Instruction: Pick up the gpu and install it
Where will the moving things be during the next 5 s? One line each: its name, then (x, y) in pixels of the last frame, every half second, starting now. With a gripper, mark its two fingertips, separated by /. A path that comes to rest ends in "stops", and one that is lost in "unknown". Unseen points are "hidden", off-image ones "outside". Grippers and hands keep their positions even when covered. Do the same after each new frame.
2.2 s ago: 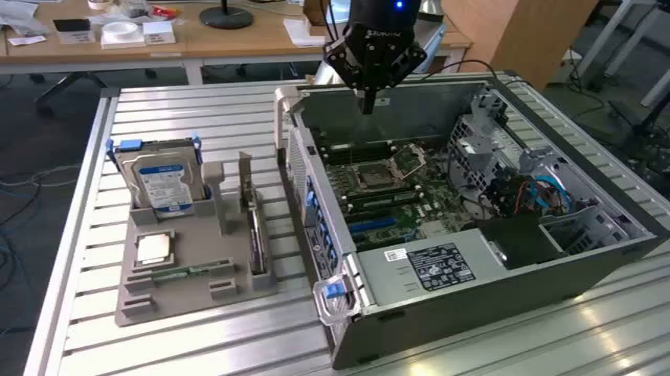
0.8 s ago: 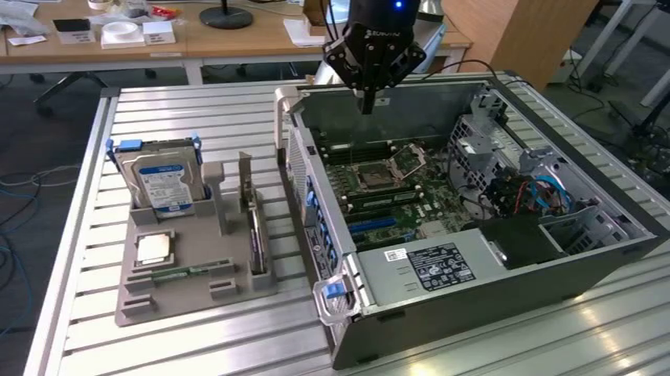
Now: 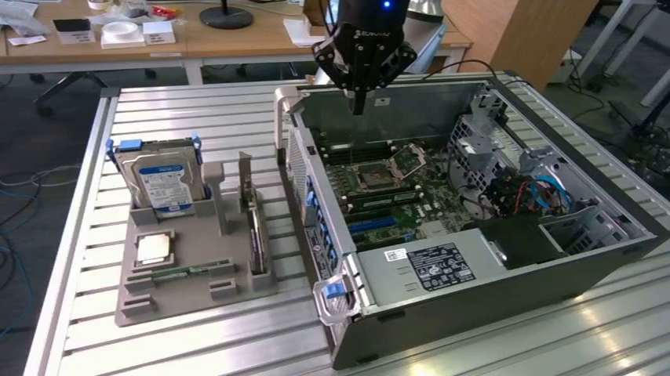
black two-finger gripper: (355, 114)/(360, 114) (346, 115)/(351, 115) (338, 115)/(343, 115) (329, 115)/(334, 115) (318, 116)/(324, 116) (308, 116)/(314, 116) (297, 116)/(303, 116) (285, 117)/(290, 117) (274, 118)/(280, 118) (264, 118)/(269, 118) (256, 118)/(262, 118)

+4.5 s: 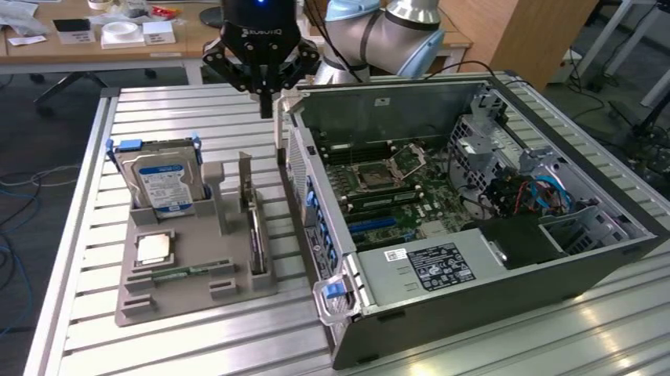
black two-finger gripper: (264, 118)/(269, 118) (256, 118)/(262, 118) (250, 118)/(255, 118) (245, 119)/(250, 119) (243, 119)/(248, 119) (242, 120)/(247, 120) (241, 122)/(247, 122) (241, 125)/(246, 125) (241, 128)/(246, 128) (240, 132)/(246, 132) (239, 135)/(245, 135)

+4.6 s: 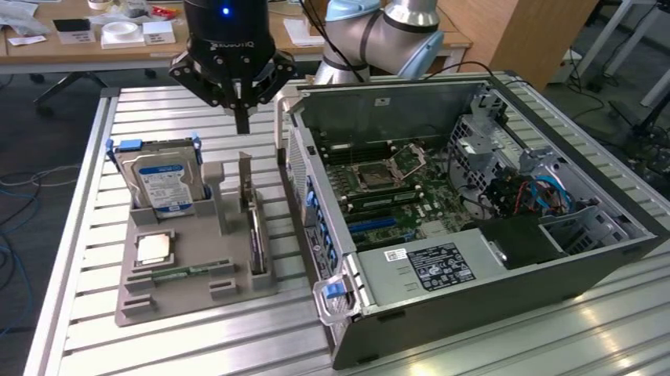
black two-finger gripper: (240, 133)/(246, 133) (239, 136)/(245, 136) (238, 140)/(245, 140) (238, 143)/(244, 143) (236, 146)/(243, 146) (235, 149)/(242, 149) (234, 153)/(242, 153) stops

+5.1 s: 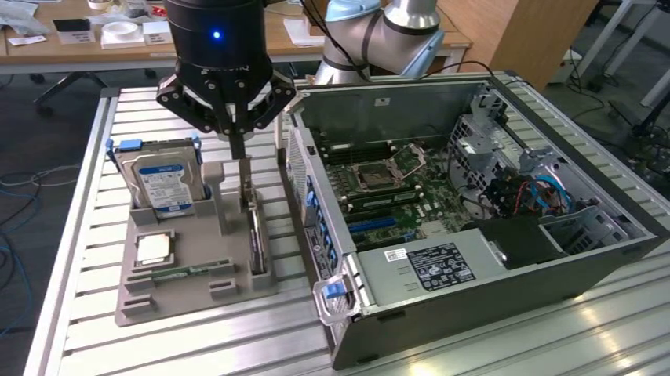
black two-finger gripper: (234, 158)/(242, 158) (235, 158)/(242, 158) (236, 158)/(242, 158) (236, 158)/(243, 158) (237, 158)/(243, 158) (237, 158)/(243, 158) (233, 158)/(246, 157) (230, 159)/(250, 157) (227, 159)/(252, 157) (224, 159)/(255, 157) (221, 160)/(258, 157)

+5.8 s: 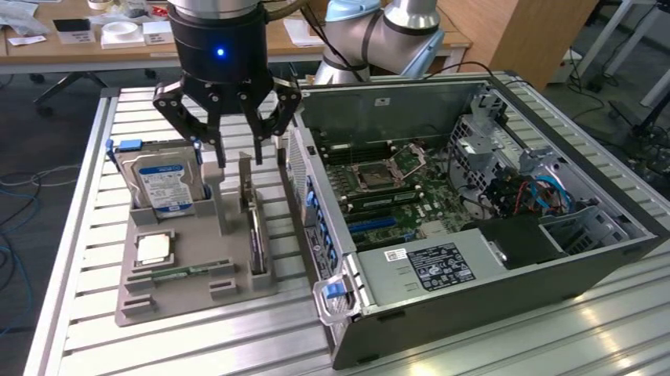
black two-finger gripper: (222, 167)/(259, 164) (223, 172)/(259, 169) (224, 178)/(260, 174) (225, 183)/(260, 180) (225, 187)/(260, 184) (226, 191)/(260, 188) (227, 196)/(261, 193) (227, 201)/(261, 197) (228, 203)/(261, 199) stops

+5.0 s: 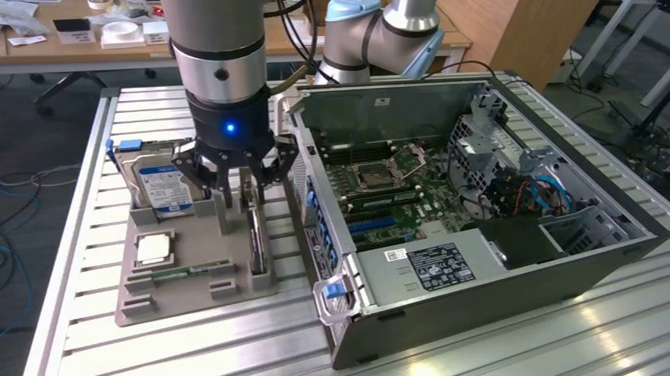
black two-finger gripper: (229, 208)/(262, 204) (229, 212)/(262, 208) (230, 215)/(262, 211) (230, 217)/(263, 214) (232, 219)/(264, 216) (233, 221)/(264, 217) (234, 222)/(265, 219) (236, 224)/(266, 221) (236, 227)/(266, 224) (236, 230)/(267, 226) (237, 232)/(267, 229)

